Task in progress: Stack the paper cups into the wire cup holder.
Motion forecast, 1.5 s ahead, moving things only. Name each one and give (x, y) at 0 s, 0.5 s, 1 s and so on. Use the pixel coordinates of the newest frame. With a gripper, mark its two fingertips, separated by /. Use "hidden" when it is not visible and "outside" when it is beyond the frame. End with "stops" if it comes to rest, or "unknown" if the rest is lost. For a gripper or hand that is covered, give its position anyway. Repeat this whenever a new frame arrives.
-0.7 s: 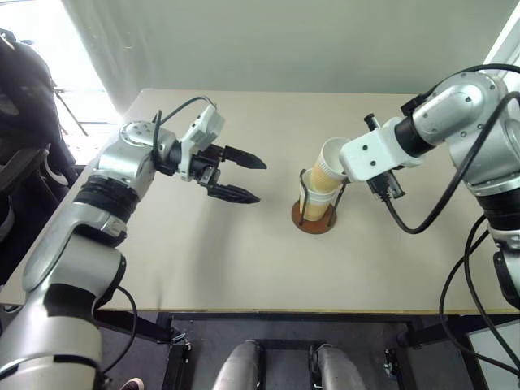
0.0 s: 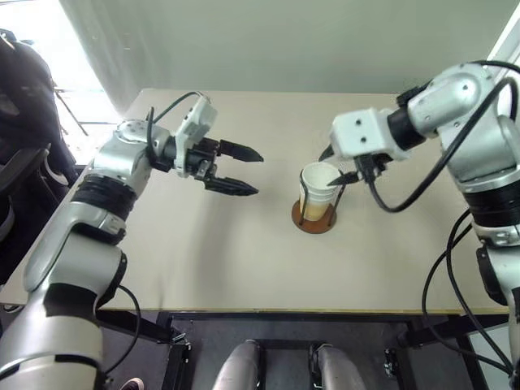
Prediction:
left gripper: (263, 160)/(258, 191) (246, 123)/(253, 148) (234, 119)/(248, 139) (214, 115)/(236, 128)
right gripper: (318, 160)/(327, 184) (359, 124)/(353, 146) (392, 115)/(376, 129) (396, 135)/(379, 144)

